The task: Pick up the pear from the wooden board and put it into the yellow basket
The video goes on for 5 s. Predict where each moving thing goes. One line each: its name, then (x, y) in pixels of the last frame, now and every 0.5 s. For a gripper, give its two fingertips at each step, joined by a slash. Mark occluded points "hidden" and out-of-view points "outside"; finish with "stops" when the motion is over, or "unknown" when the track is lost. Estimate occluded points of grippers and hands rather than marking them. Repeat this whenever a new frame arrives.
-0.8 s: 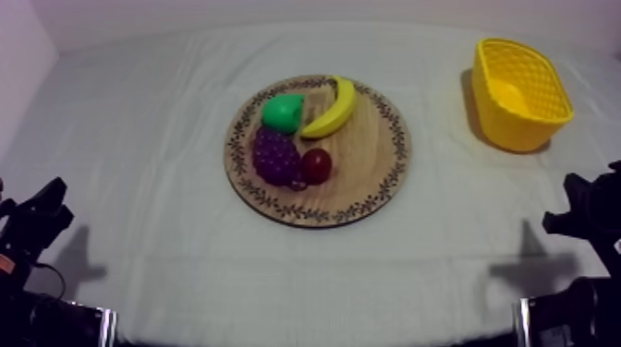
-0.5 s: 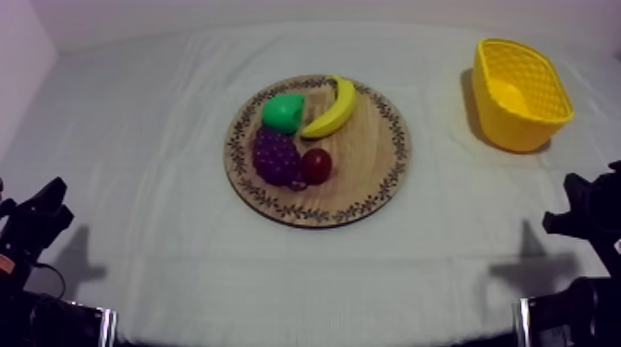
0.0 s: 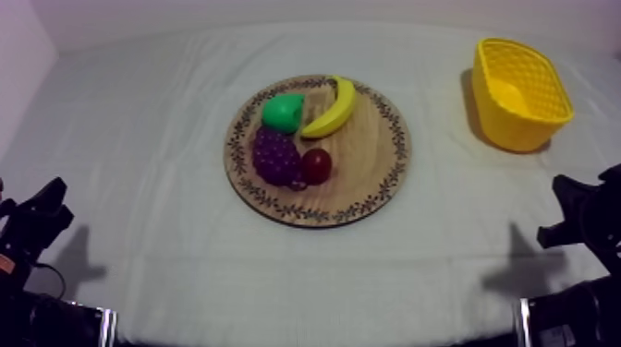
green toy pear: (282, 113) (282, 113) (282, 113) (282, 113) (282, 113) (282, 113) (282, 113) (282, 114) (297, 88) (316, 55) (336, 21)
right gripper: (553, 185)/(559, 176) (540, 132)/(541, 122) (479, 64)/(477, 55) (360, 16)/(361, 13) (279, 47)/(303, 48) (268, 66)/(320, 68) (261, 105)/(311, 105) (260, 118)/(303, 117) (273, 93)/(317, 94) (289, 59)/(338, 62) (306, 25)/(359, 30)

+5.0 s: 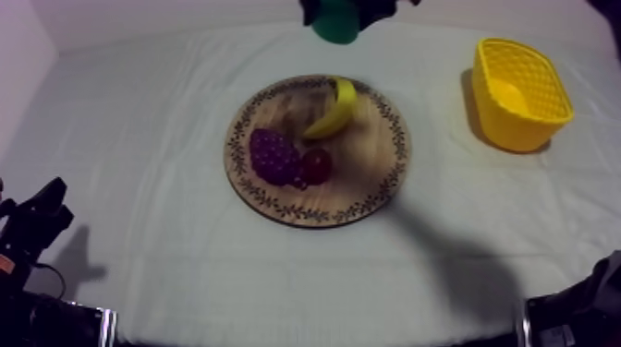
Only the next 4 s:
green toy pear: (336, 21) (395, 37) (454, 53) (513, 69) (516, 83) (520, 97) (523, 107) stops
right gripper: (306, 25)/(359, 30) (369, 40)/(416, 47) (432, 55)/(472, 63) (495, 70)/(529, 79) (505, 51)/(531, 60) (515, 33)/(534, 41) (529, 28)/(535, 33) (538, 117)/(544, 114) (545, 188)/(552, 178)

